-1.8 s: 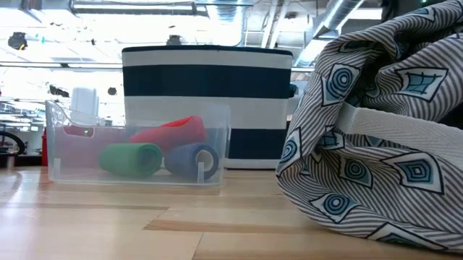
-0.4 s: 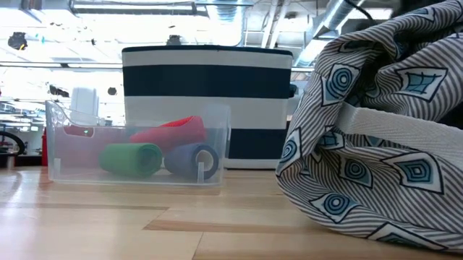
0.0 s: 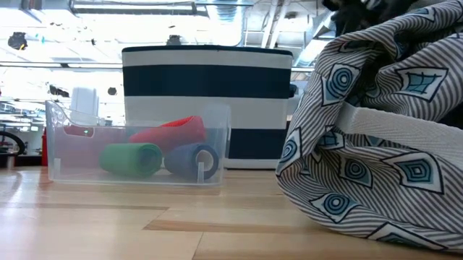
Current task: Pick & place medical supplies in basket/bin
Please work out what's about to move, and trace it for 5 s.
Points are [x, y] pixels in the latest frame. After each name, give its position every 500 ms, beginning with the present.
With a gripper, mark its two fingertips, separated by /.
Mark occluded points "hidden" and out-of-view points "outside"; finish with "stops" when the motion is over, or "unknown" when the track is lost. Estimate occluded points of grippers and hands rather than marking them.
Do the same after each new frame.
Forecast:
patterned fabric sling with white strap: [394, 133] [394, 133] [394, 133] [391, 138] [366, 157] [324, 144] [304, 102] [267, 35] [248, 3] [247, 5] [241, 15]
right gripper: [344, 54]/[347, 61] [412, 47]/[376, 51] [459, 47]/[409, 47] [424, 104]/[371, 96] [376, 134]/[347, 126] [347, 141]/[339, 137] [311, 76]/[305, 76] [289, 32]/[284, 32] outside outside outside

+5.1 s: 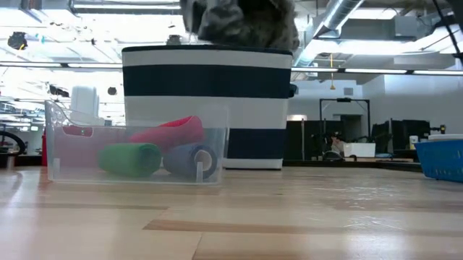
patterned fabric sling with white strap: [239, 17] [217, 54] hidden hidden hidden hidden hidden hidden hidden hidden hidden
left gripper: outside outside outside outside outside outside [108, 2]/[106, 3] [99, 13]/[97, 16] [101, 32]/[99, 35] [106, 39]/[104, 42] [111, 45]/[110, 49]
right gripper: outside [221, 61]/[224, 63] [199, 101]/[204, 103] [199, 108]/[217, 110] outside outside outside outside outside outside outside

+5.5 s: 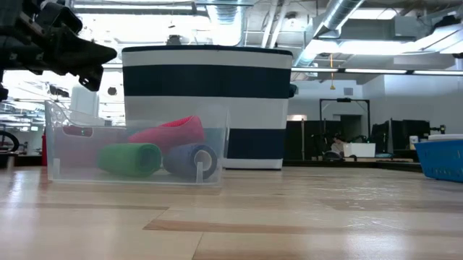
left gripper: [116, 52]/[115, 56] [118, 59]/[116, 62] [119, 66]/[118, 69] stops
right gripper: outside outside outside outside outside [325, 6]/[327, 8] [344, 41]/[346, 44] [356, 77]/[358, 81] [357, 82]/[359, 86] stops

